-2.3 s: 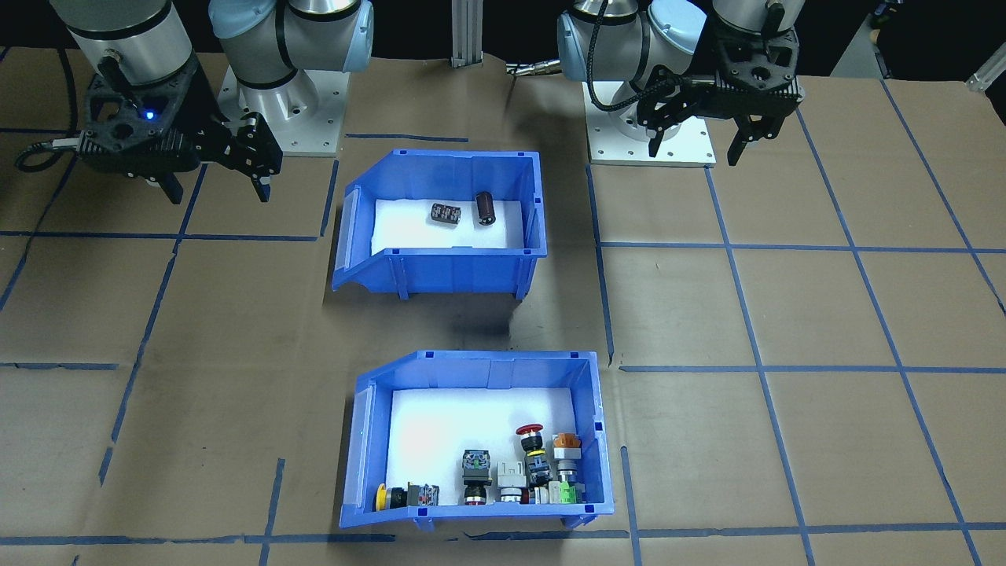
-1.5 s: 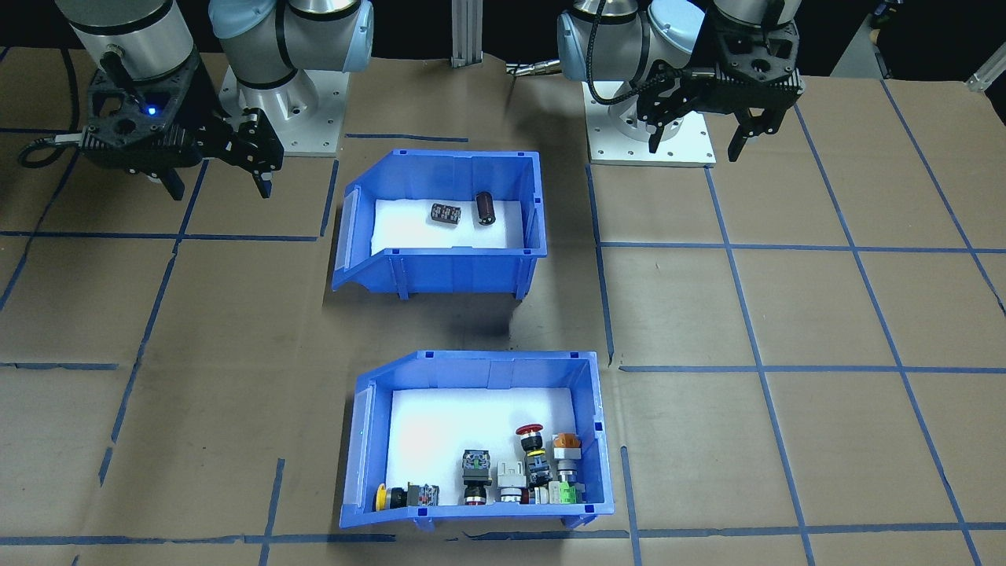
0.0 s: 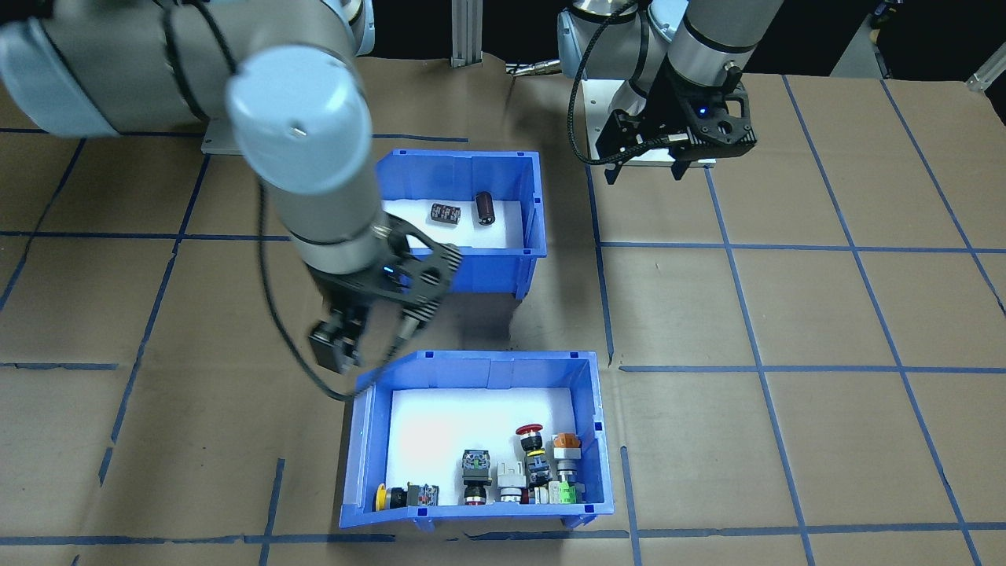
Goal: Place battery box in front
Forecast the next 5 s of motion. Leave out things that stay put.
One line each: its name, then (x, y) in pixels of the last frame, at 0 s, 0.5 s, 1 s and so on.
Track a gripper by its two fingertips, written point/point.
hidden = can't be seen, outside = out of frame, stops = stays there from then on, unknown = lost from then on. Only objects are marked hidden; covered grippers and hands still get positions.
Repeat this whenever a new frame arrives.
blue bin with black batteries: (442, 223) (442, 223) (442, 223) (442, 223) (442, 223) (442, 223) (442, 225) (446, 230) (475, 255) (504, 281) (494, 339)
blue bin with push buttons: (478, 439) (478, 439) (478, 439) (477, 439) (475, 440) (465, 442) (330, 471) (209, 489) (173, 430) (138, 372) (125, 342)
left gripper: (340, 371)/(398, 344) (408, 388)/(443, 350) (476, 405)/(488, 356) (506, 408)/(507, 361) (502, 398)/(503, 366) (490, 390)/(492, 373) (344, 425)/(349, 407) (212, 446)/(220, 427) (163, 382)/(170, 366) (114, 318)/(120, 305) (97, 287)/(103, 275)
right gripper: (610, 182)/(679, 178) (569, 175)/(632, 163) (528, 168)/(585, 148) (501, 170)/(545, 144) (484, 180)/(512, 148) (468, 188)/(481, 153) (466, 185)/(473, 162) (468, 185)/(471, 173) (500, 208)/(503, 194) (532, 230)/(535, 216) (524, 289)/(527, 274)

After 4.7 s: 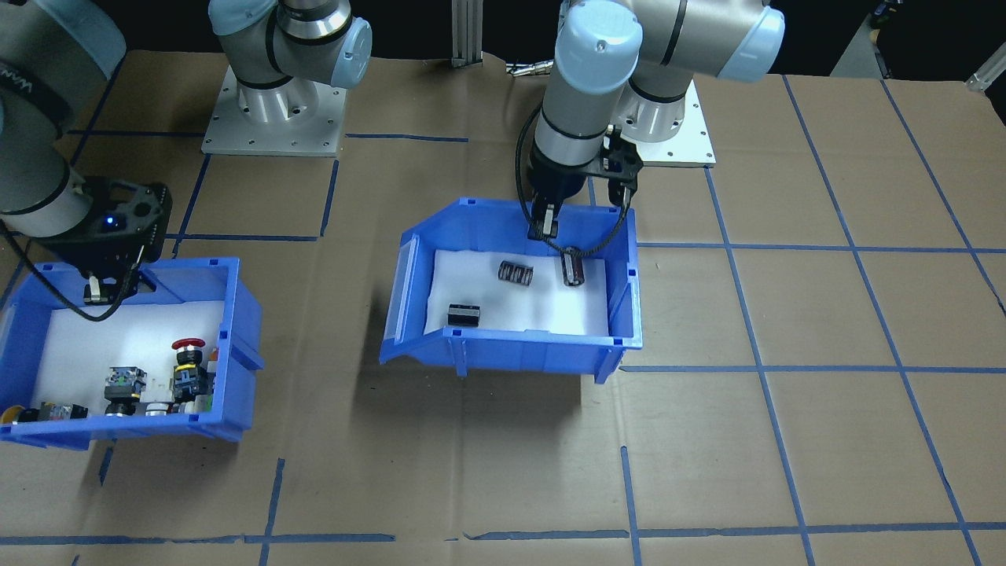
blue bin with black batteries: (514, 289) (484, 365) (455, 435) (450, 448) stops
blue bin with push buttons: (126, 352) (125, 337) (125, 322) (133, 318) (188, 286) (243, 254) (312, 245) (385, 242) (416, 242) stops
left gripper: (97, 297)/(104, 285) (97, 282)/(103, 270) (97, 269)/(103, 256) (107, 264)/(113, 252) (178, 233)/(183, 221) (251, 200)/(253, 189) (327, 192)/(328, 181) (404, 191)/(404, 180) (434, 196)/(436, 178) (430, 205)/(437, 175) (420, 215)/(434, 174)
right gripper: (542, 237)/(545, 223) (514, 315)/(518, 299) (488, 388)/(491, 370) (478, 405)/(484, 377) (504, 366)/(550, 345) (530, 326)/(617, 312) (564, 265)/(654, 259) (599, 199)/(682, 200) (614, 168)/(694, 173) (615, 163)/(695, 169) (617, 158)/(697, 165)

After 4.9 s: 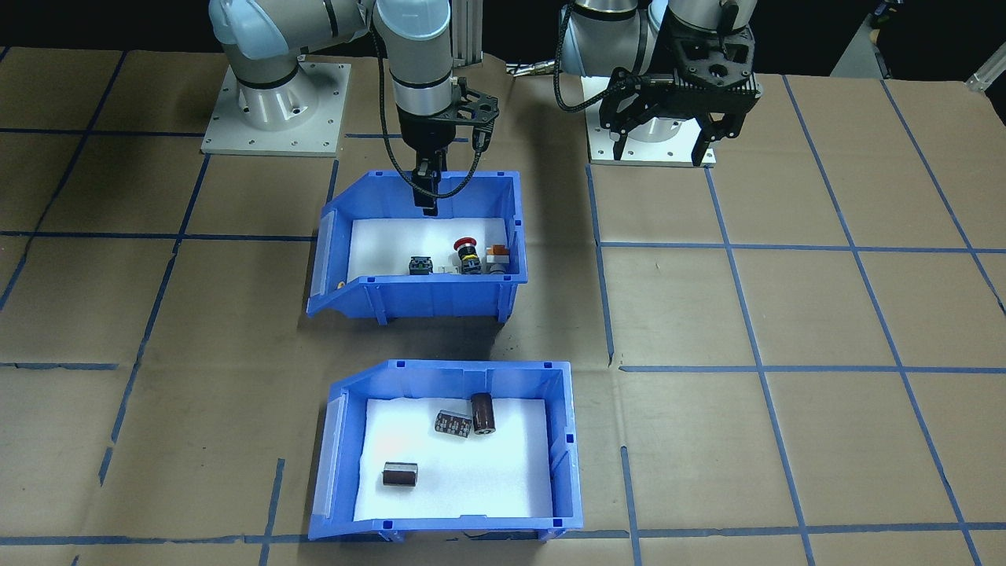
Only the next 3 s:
left gripper: (428, 214)/(439, 173) (362, 220)/(399, 182) (285, 227)/(349, 193) (189, 233)/(278, 210) (173, 226)/(260, 229) (176, 227)/(264, 233) (181, 230)/(269, 234)
right gripper: (616, 159)/(696, 165) (619, 156)/(699, 161) (622, 153)/(701, 158) (624, 151)/(703, 156) (625, 151)/(704, 156) (630, 150)/(709, 153) (633, 149)/(714, 151)

